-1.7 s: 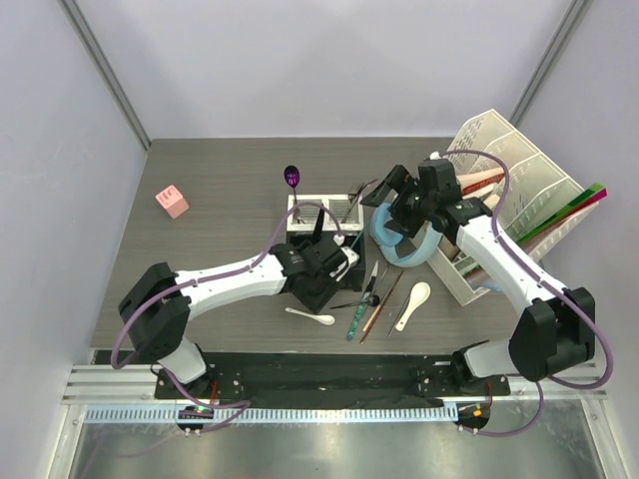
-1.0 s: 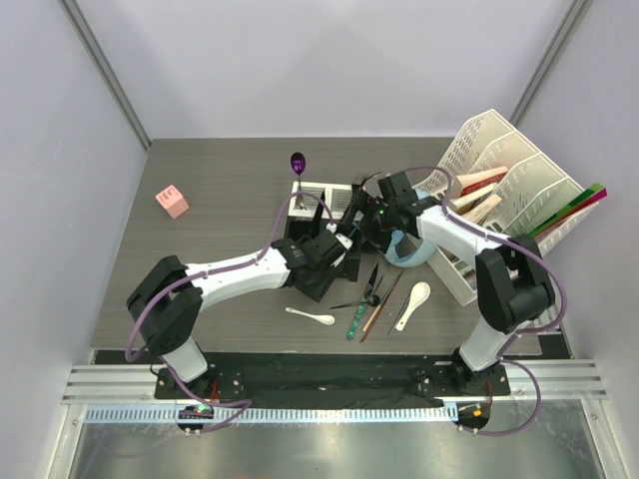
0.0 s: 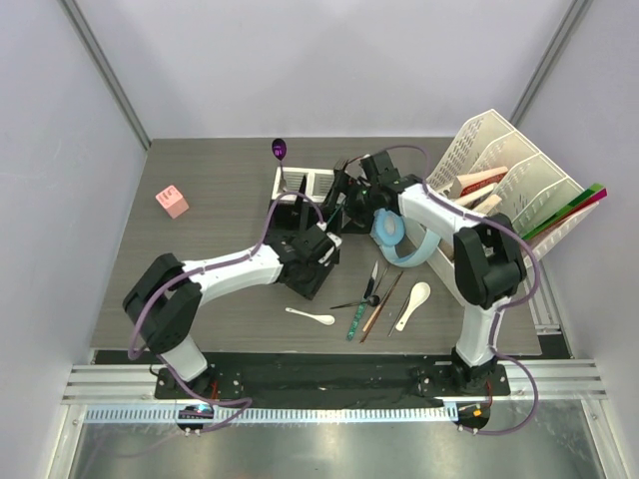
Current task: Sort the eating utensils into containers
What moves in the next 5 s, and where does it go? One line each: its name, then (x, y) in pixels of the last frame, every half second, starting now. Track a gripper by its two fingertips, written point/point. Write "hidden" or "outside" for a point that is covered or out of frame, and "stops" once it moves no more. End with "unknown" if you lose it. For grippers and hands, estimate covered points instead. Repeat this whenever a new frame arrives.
small white spoon: (312, 316) (312, 316) (312, 316) (312, 316) (310, 319) (310, 322) (309, 314) (305, 276) hidden hidden (285, 176)
robot's left gripper: (302, 288)/(313, 295) (302, 291)/(312, 300) (302, 304)/(312, 314) (308, 310)/(316, 319) (310, 316)/(315, 320) (312, 323)/(313, 324) (312, 316)/(312, 316) (303, 262)/(303, 262) (288, 177)/(289, 177) (278, 151)/(279, 151) (294, 154)/(294, 154)
robot's right gripper: (316, 215)/(341, 231) (334, 213)/(360, 228) (353, 222)/(379, 241) (362, 220)/(387, 240) (383, 218)/(404, 241) (383, 208)/(404, 231) (381, 204)/(402, 227) (376, 202)/(398, 224) (372, 171)/(393, 192) (368, 180)/(388, 200) (365, 187)/(385, 208)

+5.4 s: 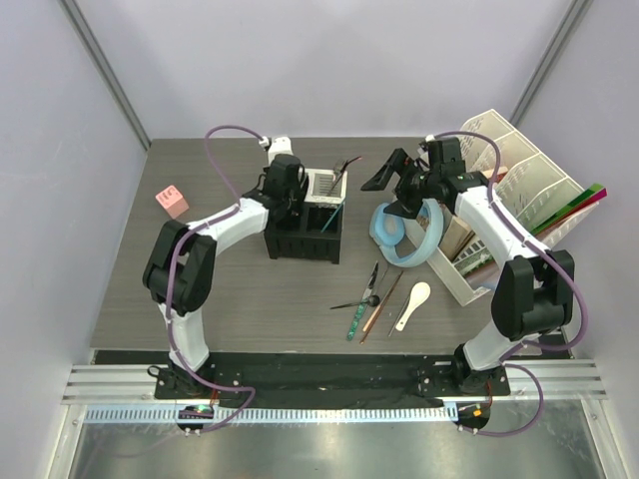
small black spoon: (356, 303) (356, 303) (356, 303) (356, 303) (356, 303) (356, 303) (355, 302) (355, 302) (340, 283) (311, 245) (273, 171)
robot's left gripper: (291, 182)/(291, 182) (276, 173)/(288, 171) (257, 164)/(274, 163) (307, 262)/(320, 269) (335, 291)/(344, 302) (346, 293)/(354, 304) (350, 299)/(357, 309) (359, 300)/(361, 302) (354, 303)/(354, 303) (318, 242)/(318, 242) (274, 170)/(274, 170)
robot's right gripper: (363, 189)/(384, 209) (361, 190)/(381, 211) (362, 200)/(384, 220) (360, 197)/(382, 218) (363, 179)/(385, 200) (371, 186)/(393, 208) (383, 181)/(404, 204) (386, 183)/(407, 206) (387, 186)/(408, 209) (385, 188)/(406, 212) (378, 188)/(398, 211)

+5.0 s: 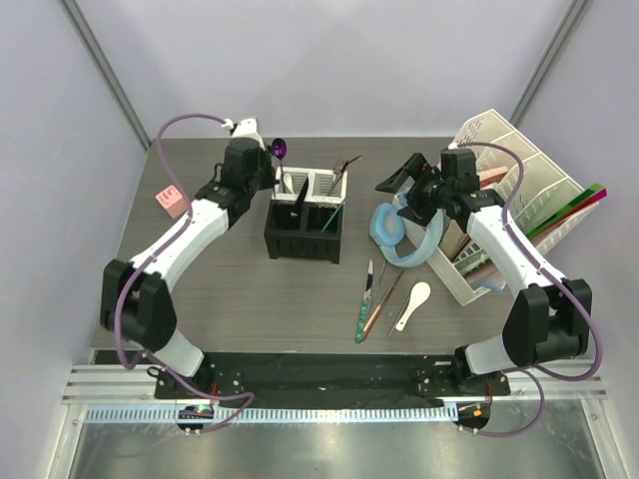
small black spoon: (273, 172) (293, 165) hidden (289, 183) stops
robot's left gripper: (274, 170)/(274, 170) (295, 168)/(295, 168) (293, 185)/(299, 184) (270, 168)/(281, 166) (311, 264)/(319, 267) (350, 286)/(358, 290) (346, 306)/(354, 311) (361, 297)/(369, 303) (361, 301)/(369, 306) (352, 307)/(359, 312) (355, 303)/(362, 308)
robot's right gripper: (378, 188)/(398, 211) (380, 188)/(398, 211) (380, 190)/(397, 215) (382, 190)/(398, 215) (369, 164)/(389, 186) (369, 178)/(389, 201) (367, 181)/(387, 204) (368, 184)/(388, 207) (387, 183)/(406, 207) stops

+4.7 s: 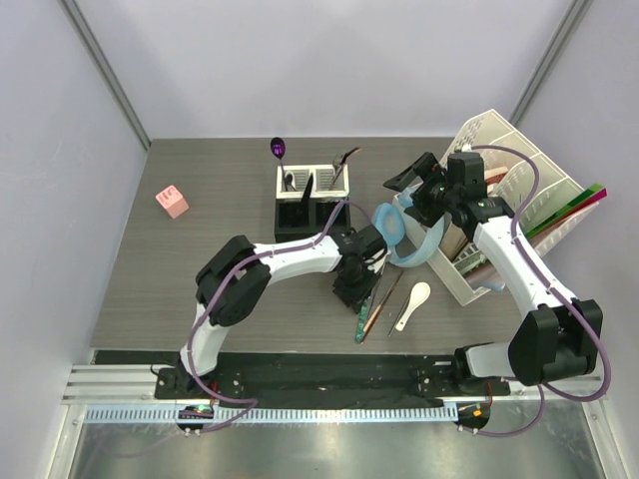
green-handled knife: (364, 302) (364, 302) (368, 304) (359, 307) (350, 308) (348, 308) (335, 297) (306, 198) (301, 175) (303, 180) (309, 181)
silver metal chopstick: (375, 291) (375, 291) (381, 294) (389, 298) stops
robot's left gripper: (351, 307)/(358, 311) (359, 301)/(366, 306) (364, 310)/(371, 316) (363, 311)/(364, 312) (340, 313)/(347, 318) (340, 314)/(345, 318) (326, 316)/(327, 316) (318, 219)/(319, 219) (299, 168)/(299, 168) (294, 196)/(294, 197) (300, 187)/(301, 187)
robot's right gripper: (386, 184)/(405, 209) (386, 184)/(406, 209) (390, 183)/(409, 208) (391, 183)/(409, 208) (391, 188)/(409, 212) (391, 188)/(409, 212) (390, 188)/(409, 213) (390, 186)/(408, 212) (388, 185)/(405, 211) (385, 194)/(405, 218) (382, 202)/(404, 225)

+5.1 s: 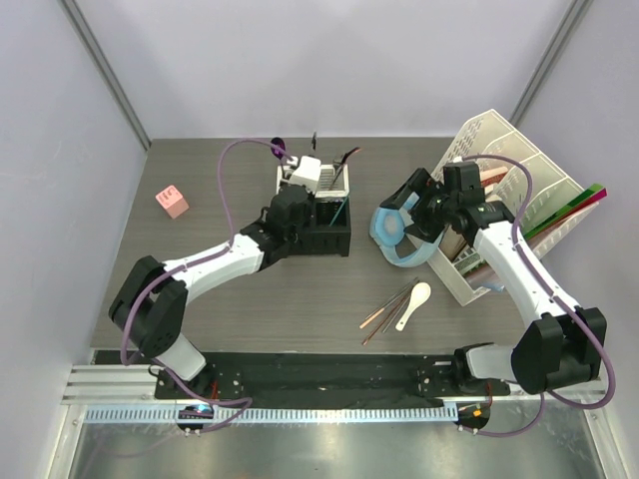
green-handled knife: (310, 181) (305, 188) (306, 195) (307, 197) hidden (307, 197) stops
chopstick with light wooden handle: (387, 304) (387, 304) (387, 304) (387, 304) (387, 304) (387, 304) (387, 304) (387, 304) (387, 303) (382, 300) (372, 296)
silver metal chopstick: (391, 298) (391, 298) (391, 298) (391, 298) (391, 298) (391, 298) (391, 298) (391, 298) (391, 298) (386, 296) (376, 292)
robot's left gripper: (301, 190)/(302, 190) (298, 205)/(298, 205) (294, 211)/(300, 212) (282, 170)/(296, 171) (313, 217)/(317, 219) (350, 285)/(356, 291) (365, 303)/(371, 310) (377, 309)/(384, 317) (379, 300)/(385, 307) (385, 297)/(388, 300) (382, 298)/(383, 299)
robot's right gripper: (382, 205)/(404, 228) (380, 210)/(403, 232) (378, 211)/(402, 234) (378, 213)/(400, 236) (379, 201)/(400, 224) (375, 181)/(397, 203) (375, 174)/(396, 197) (380, 175)/(401, 197) (386, 181)/(407, 205) stops

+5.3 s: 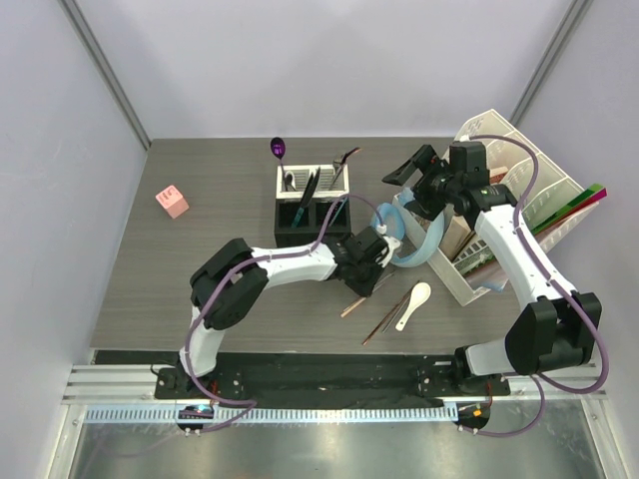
chopstick with light wooden handle: (367, 293) (355, 290) (340, 296) (327, 300) stops
silver metal chopstick: (371, 289) (358, 285) (342, 290) (327, 289) (327, 246) (334, 175) (341, 187) (346, 199) (359, 197) (386, 195) (377, 189)
robot's left gripper: (366, 294)/(367, 295) (352, 291)/(353, 291) (334, 296)/(334, 297) (327, 291)/(327, 291) (321, 248)/(321, 248) (333, 180)/(333, 180) (337, 189)/(337, 189) (337, 207)/(337, 207) (333, 210)/(335, 211) (335, 208)/(340, 210) (337, 187)/(344, 190)

